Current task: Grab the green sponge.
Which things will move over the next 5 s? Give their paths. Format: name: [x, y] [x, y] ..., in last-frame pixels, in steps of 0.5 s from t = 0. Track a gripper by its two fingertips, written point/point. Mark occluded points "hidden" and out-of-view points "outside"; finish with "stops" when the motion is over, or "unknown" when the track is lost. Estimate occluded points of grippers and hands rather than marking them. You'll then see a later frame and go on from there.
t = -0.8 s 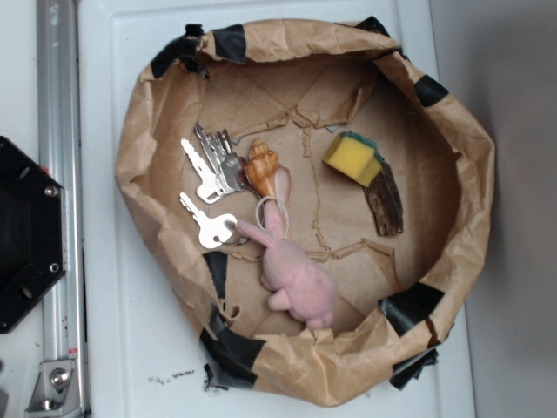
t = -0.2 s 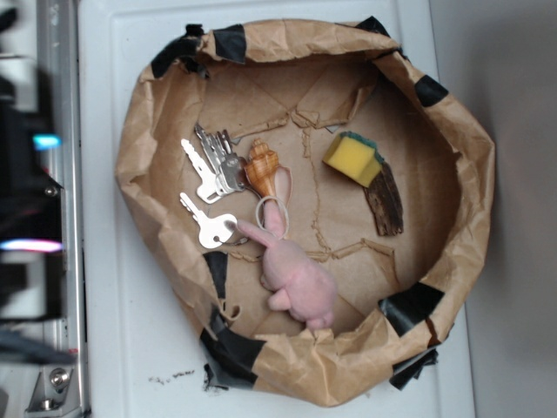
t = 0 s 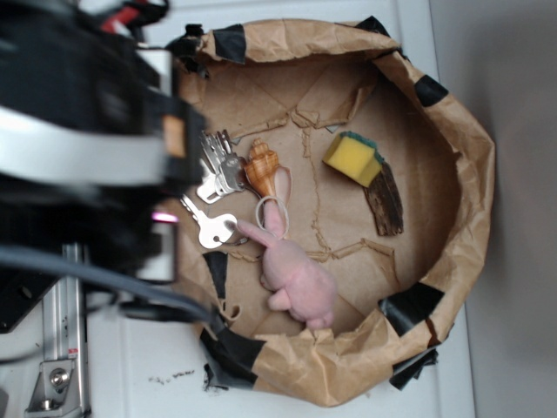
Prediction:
robot's right gripper: [171, 146]/[162, 271] [356, 169]/[337, 257] [364, 128]/[345, 211] [344, 90]/[330, 167] [348, 111]/[340, 168] [341, 145]/[337, 175] [340, 162]/[334, 197] [363, 141]/[330, 220] [378, 152]/[321, 213] [407, 140]/[355, 195] [376, 164]/[349, 195]

